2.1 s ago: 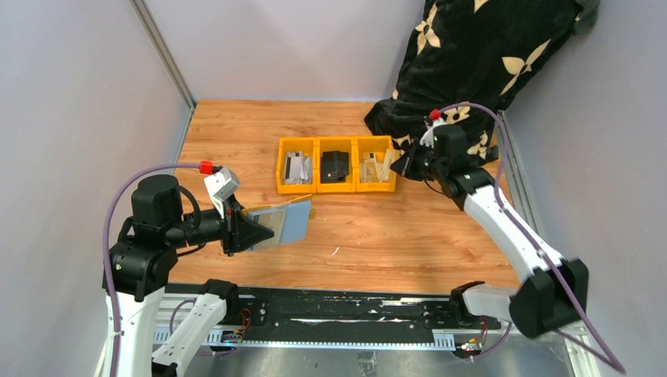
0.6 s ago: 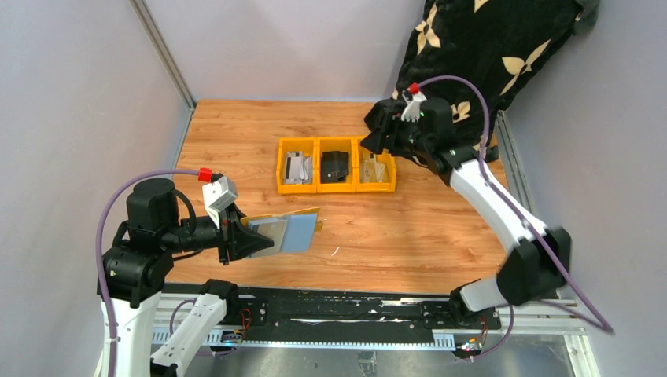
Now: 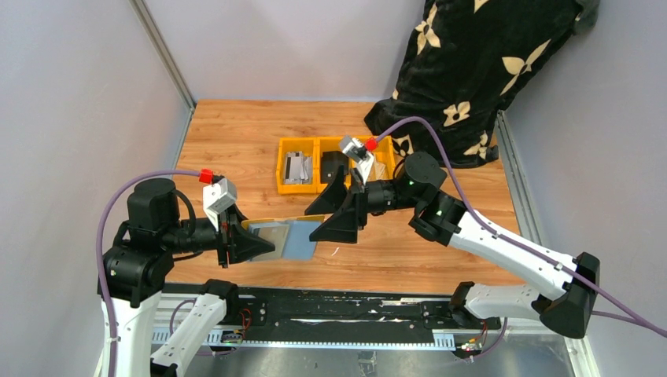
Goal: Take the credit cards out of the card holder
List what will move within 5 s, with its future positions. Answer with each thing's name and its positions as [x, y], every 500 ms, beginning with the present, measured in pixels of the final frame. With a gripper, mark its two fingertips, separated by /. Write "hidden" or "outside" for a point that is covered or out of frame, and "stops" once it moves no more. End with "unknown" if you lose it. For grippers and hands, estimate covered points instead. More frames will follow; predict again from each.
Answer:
robot's left gripper: [275, 240]/[276, 245] [275, 242]/[276, 246] [273, 242]/[275, 254] [274, 246]/[275, 258] [274, 246]/[275, 255] [270, 236]/[273, 246] [276, 249]/[276, 252] [273, 240]/[273, 243] [274, 244]/[275, 247] [279, 240]/[279, 255] [281, 254]/[278, 265]
robot's right gripper: [309, 236]/[304, 214] [292, 236]/[291, 233] [296, 231]/[296, 231] [298, 231]/[298, 231] [300, 231]/[300, 231] [300, 237]/[300, 237] [305, 244]/[303, 234] [317, 224]/[317, 203] [303, 243]/[300, 228] [296, 244]/[296, 244] [299, 245]/[299, 244]

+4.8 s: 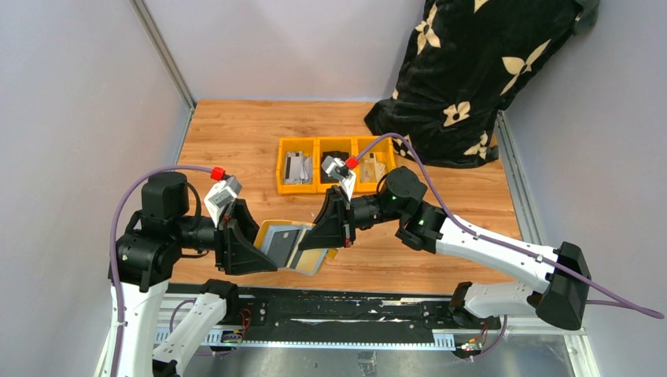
yellow card holder with blue sleeves: [291, 247] [292, 246] [293, 244] [289, 234] [286, 225] [286, 230] [284, 236] [284, 238] [283, 236] [282, 230] [282, 224]
black card: [281, 246] [282, 246] [283, 244] [282, 235] [281, 227] [278, 231] [275, 238] [284, 242] [289, 241] [311, 215] [346, 176]
gold card with black stripe: [307, 256] [311, 257] [312, 255] [310, 243] [307, 232] [307, 234] [307, 239] [309, 241] hidden hidden [303, 221]
robot's left gripper: [281, 252]/[278, 265] [281, 253]/[280, 258] [281, 248]/[281, 251] [279, 235]/[279, 237] [279, 235]/[279, 237] [279, 238]/[279, 244] [280, 248]/[279, 252] [281, 247]/[280, 251] [281, 244]/[280, 248] [280, 242]/[280, 246] [279, 235]/[279, 238]
robot's right gripper: [298, 244]/[298, 243] [301, 250]/[301, 249] [316, 238]/[314, 220] [302, 234]/[303, 220] [296, 234]/[296, 224] [288, 228]/[288, 228] [286, 235]/[286, 235] [297, 238]/[297, 238] [295, 248]/[293, 237] [299, 241]/[299, 241] [351, 185]/[351, 185]

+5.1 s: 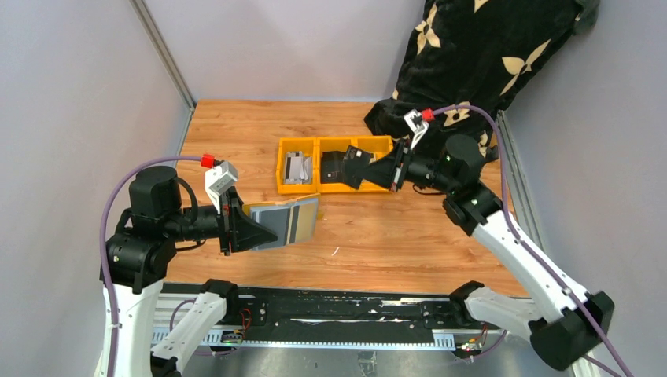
yellow card holder with blue sleeves: [281, 223] [278, 224] [279, 226] [279, 226] [277, 219] [274, 190] [277, 197] [262, 210] [281, 257] [282, 260] [283, 244]
black card: [355, 167] [340, 159] [336, 163] stops
gold card with black stripe: [303, 221] [300, 223] [301, 224] [301, 226] [299, 219] [299, 185] [302, 193] [279, 201] [283, 245] [282, 250] [286, 233]
robot's left gripper: [277, 231]/[278, 234] [273, 232]/[274, 236] [273, 233]/[275, 237] [272, 235]/[273, 239] [270, 228]/[271, 232] [272, 201]/[274, 205] [275, 210]/[276, 214] [258, 204]/[272, 238] [276, 234]/[278, 251] [280, 250]/[280, 250] [280, 231]/[280, 231]
robot's right gripper: [355, 172]/[355, 172] [341, 158]/[341, 158] [333, 164]/[333, 164] [327, 165]/[339, 165] [327, 146]/[340, 144] [318, 221]/[312, 204] [300, 212]/[296, 199] [287, 209]/[287, 209] [293, 254]/[293, 254] [289, 259]/[288, 249] [297, 243]/[295, 232]

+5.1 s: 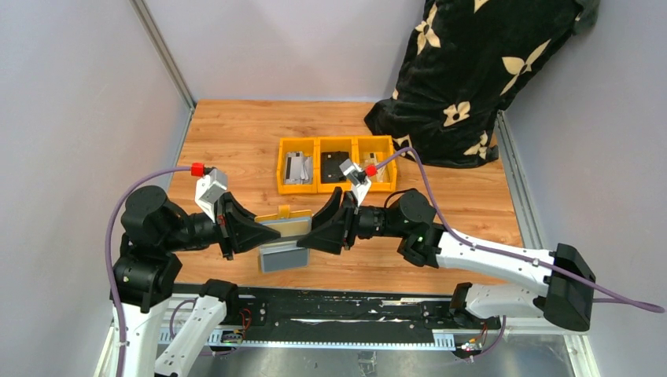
yellow card holder with blue sleeves: [283, 242] [286, 241] [297, 256] [291, 248] [294, 245] [297, 263] [295, 263] [295, 257] [289, 248] stops
gold card with black stripe: [287, 230] [279, 230] [283, 248] [283, 242] [284, 241] [285, 262] [287, 265] [287, 258] [285, 249] [285, 251] [287, 254]
robot's left gripper: [281, 231]/[281, 231] [281, 237]/[282, 250] [285, 251]/[285, 252] [285, 245]/[285, 246] [284, 248]/[284, 262] [285, 259]/[285, 263] [284, 268]/[284, 269] [284, 253]/[284, 253] [283, 248]/[283, 248] [283, 247]/[283, 248] [283, 252]/[283, 254]
robot's right gripper: [296, 241]/[295, 232] [287, 228]/[287, 228] [290, 246]/[290, 246] [308, 266]/[304, 251] [303, 245]/[302, 244] [307, 263]/[307, 262] [307, 268]/[305, 262] [331, 231]/[332, 213] [303, 254]/[303, 240] [292, 247]/[293, 239] [293, 247]/[293, 247]

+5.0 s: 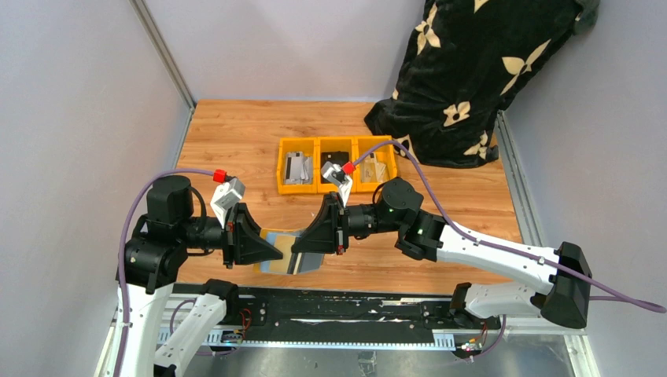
yellow card holder with blue sleeves: [289, 251] [288, 252] [287, 251] [282, 236] [287, 242] [298, 240] [291, 239] stops
gold card with black stripe: [286, 254] [300, 259] [304, 260] [340, 227] [372, 173] [374, 163] [376, 167] stops
robot's left gripper: [283, 252]/[283, 253] [283, 251]/[283, 252] [282, 246]/[282, 247] [275, 234]/[275, 235] [279, 239]/[279, 240] [295, 234]/[296, 235] [293, 233]/[293, 234] [290, 218]/[292, 233] [286, 224]/[288, 255] [235, 182]/[261, 198] [235, 190]/[261, 195]
robot's right gripper: [291, 246]/[291, 246] [307, 253]/[307, 253] [311, 255]/[311, 255] [350, 214]/[350, 214] [387, 153]/[387, 153] [376, 155]/[376, 155] [374, 154]/[386, 154] [370, 155]/[388, 152] [388, 179]/[410, 176] [453, 183]/[483, 191] [460, 192]/[486, 200]

